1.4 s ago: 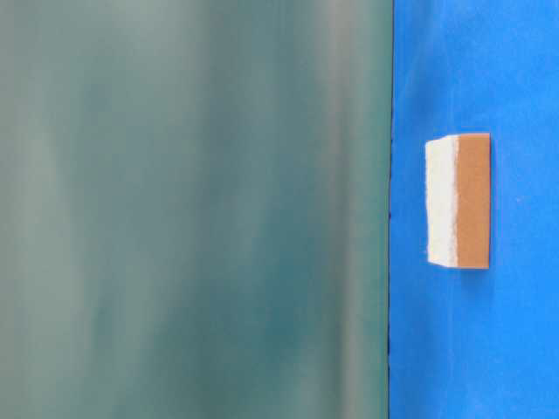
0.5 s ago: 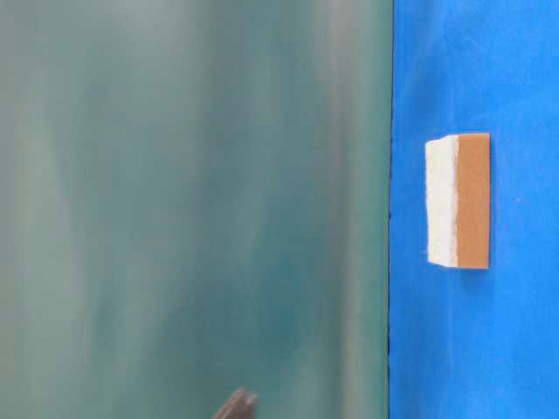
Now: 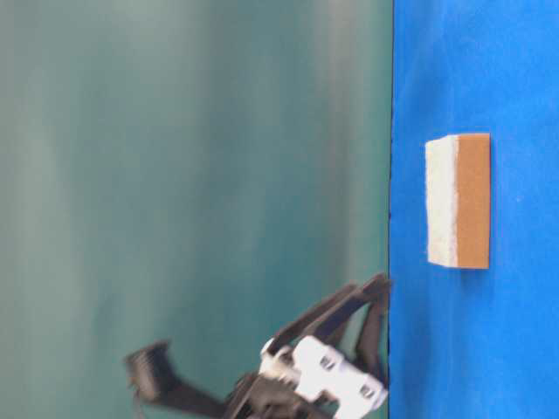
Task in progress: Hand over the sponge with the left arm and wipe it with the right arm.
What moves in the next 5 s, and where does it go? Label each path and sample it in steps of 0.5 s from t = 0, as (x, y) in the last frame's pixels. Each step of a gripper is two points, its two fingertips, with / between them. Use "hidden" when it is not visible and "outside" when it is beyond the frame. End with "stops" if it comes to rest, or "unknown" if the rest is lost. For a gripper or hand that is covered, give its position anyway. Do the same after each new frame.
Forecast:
orange and white sponge: (459, 201) (458, 200) (457, 200) (427, 208) (334, 220) (334, 232) (334, 232) (335, 232) (338, 234) (351, 239) (350, 241)
left gripper: (389, 279)/(356, 286) (427, 257)/(402, 261) (466, 234)/(448, 236) (447, 235)/(432, 235) (359, 253)/(350, 252) (361, 271)/(352, 266) (361, 271)/(353, 266) (362, 271)/(353, 266) (362, 271)/(354, 267) stops
right gripper: outside outside outside outside outside outside outside (223, 144)/(228, 154) (322, 206)/(313, 202) (361, 221)/(348, 214) (348, 218)/(342, 212)

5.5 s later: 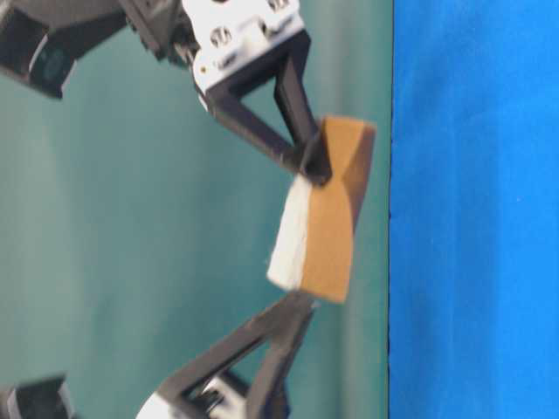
orange and white sponge: (325, 208) (326, 173) (463, 174) (539, 176) (521, 175) (489, 176) (545, 190) (508, 182) (474, 180) (556, 222) (537, 190)
left gripper: (314, 299)/(293, 294) (243, 411)/(228, 404) (237, 414)/(221, 408) stops
right gripper: (324, 180)/(318, 177) (326, 147)/(320, 145) (457, 147)/(447, 146) (536, 151)/(524, 149) (520, 153)/(510, 151) (490, 156)/(481, 154) (550, 162)/(543, 160) (509, 160)/(503, 158) (476, 162)/(467, 160) (557, 158)/(557, 156) (529, 168)/(518, 166)

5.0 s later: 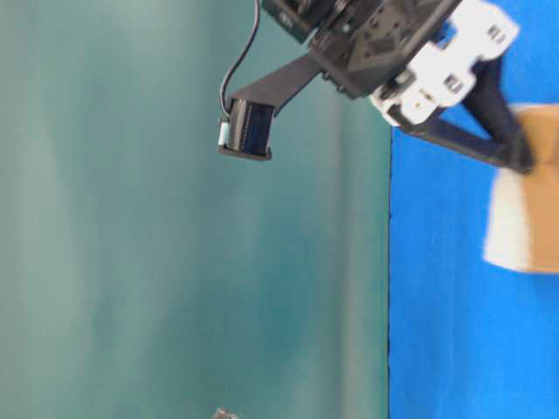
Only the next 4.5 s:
orange and white sponge: (536, 189) (507, 188) stops
right gripper: (528, 168)/(517, 166) (506, 168)/(496, 166) (512, 169)/(489, 167) (487, 169)/(457, 167) (400, 156)/(380, 155) (318, 128)/(309, 130) (236, 101)/(238, 104) outside outside outside

